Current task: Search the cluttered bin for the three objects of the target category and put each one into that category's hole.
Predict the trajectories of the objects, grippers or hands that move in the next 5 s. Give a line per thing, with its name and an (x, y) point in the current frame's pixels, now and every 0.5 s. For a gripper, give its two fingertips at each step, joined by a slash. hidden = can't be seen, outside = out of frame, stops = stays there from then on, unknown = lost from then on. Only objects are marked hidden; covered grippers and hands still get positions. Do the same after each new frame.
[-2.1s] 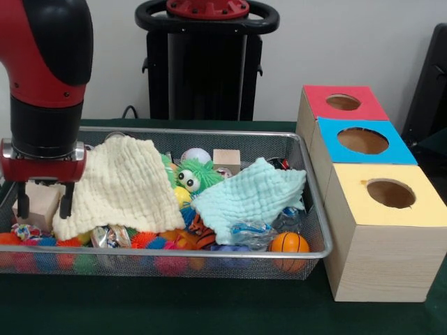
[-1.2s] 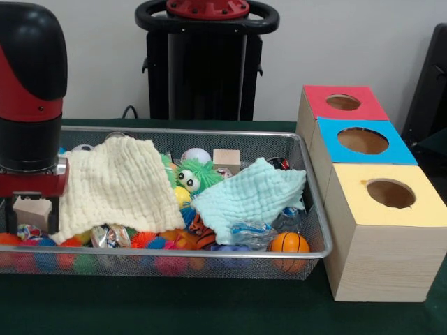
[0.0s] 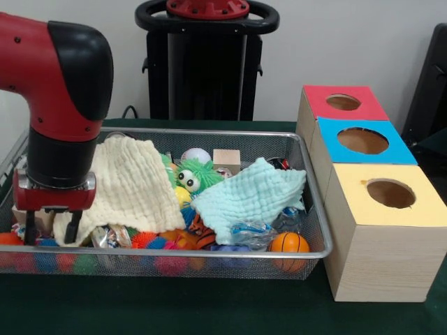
crumpled multicolored paper: (28, 233) (28, 233) (28, 232) (29, 230) (30, 229) (29, 230) (25, 229) (24, 226) (38, 225) (66, 222) (92, 186)
cream cloth: (117, 189) (115, 189) (115, 188) (116, 187) (115, 186) (115, 187) (114, 187) (114, 187) (120, 184) (131, 179) (121, 176)
large wooden cube: (36, 210) (37, 210) (38, 207) (42, 201) (45, 201) (43, 204) (39, 206) (38, 207) (43, 203) (52, 197) (38, 220)
yellow toy lemon: (75, 230) (75, 230) (75, 230) (75, 230) (75, 230) (75, 230) (75, 230) (75, 230) (83, 225) (100, 216) (108, 205)
crushed silver can: (111, 243) (111, 243) (111, 243) (111, 243) (111, 243) (111, 243) (111, 243) (111, 243) (116, 241) (125, 237) (114, 241)
gripper: (63, 245)/(33, 247) (44, 240)/(13, 241) (22, 227)/outside (33, 219)/(4, 219) (43, 217)/(14, 217) (45, 231)/(18, 232) (39, 241)/(10, 242) (24, 244)/(22, 244) (25, 243)/(22, 243) (62, 230)/(60, 231) (90, 188)/(87, 188)

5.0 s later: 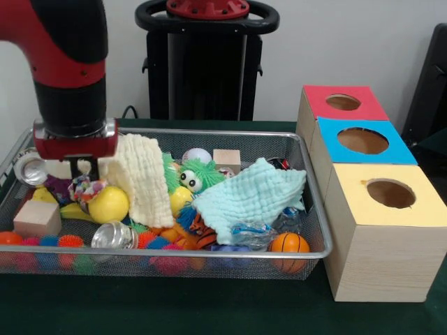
crumpled multicolored paper: (87, 189) (142, 157) (209, 141) (238, 129) (254, 122) (303, 134) (326, 138) (330, 136) (332, 132) (336, 121) (320, 88)
cream cloth: (122, 176) (113, 179) stops
gripper: (85, 194)/(82, 194) (133, 160)/(130, 161) (200, 146)/(197, 146) (238, 134)/(235, 133) (246, 125)/(244, 124) (299, 137)/(296, 136) (322, 140)/(319, 139) (326, 140)/(324, 139) (326, 140)/(324, 139) (329, 128)/(327, 127) (313, 93)/(310, 92)

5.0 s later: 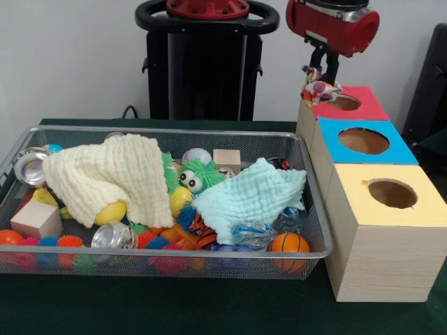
crumpled multicolored paper: (320, 88) (346, 122) (385, 149) (387, 156) (384, 170) (388, 181) (404, 177) (388, 170) (364, 174) (364, 175) (369, 174)
gripper: (314, 93)/(312, 92) (333, 123)/(331, 122) (373, 152)/(370, 150) (383, 159)/(380, 158) (377, 171)/(374, 170) (378, 185)/(375, 184) (393, 184)/(390, 183) (384, 174)/(381, 173) (357, 176)/(355, 174) (354, 180)/(352, 178) (358, 178)/(356, 176)

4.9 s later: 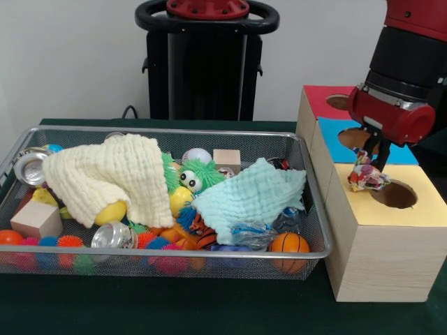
crumpled multicolored paper: (367, 174) (373, 173) (380, 175) (389, 177) (396, 179) (375, 179) (375, 179) (376, 179) (378, 180) (383, 186) (389, 196)
gripper: (358, 178)/(356, 176) (364, 177)/(362, 176) (371, 178)/(370, 177) (377, 180)/(376, 178) (386, 181)/(384, 180) (366, 180)/(364, 179) (365, 181)/(364, 180) (366, 181)/(365, 180) (368, 183)/(366, 181) (373, 189)/(372, 188) (383, 211)/(382, 210)

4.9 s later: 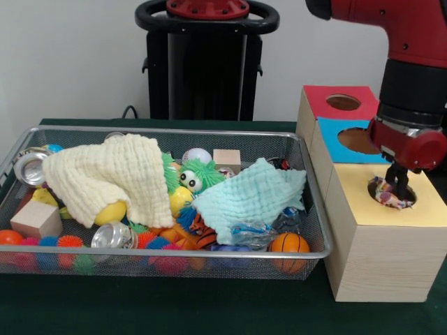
crumpled multicolored paper: (389, 194) (388, 204) (390, 204) hidden hidden hidden (387, 209) stops
gripper: (383, 205)/(381, 204) (384, 223)/(383, 222) (392, 225)/(383, 221) (392, 226)/(380, 221) (387, 226)/(370, 219) (389, 215)/(371, 205) (385, 203)/(376, 197) (378, 197)/(378, 197) (377, 191)/(377, 191) (347, 161)/(347, 161) (313, 151)/(292, 136)

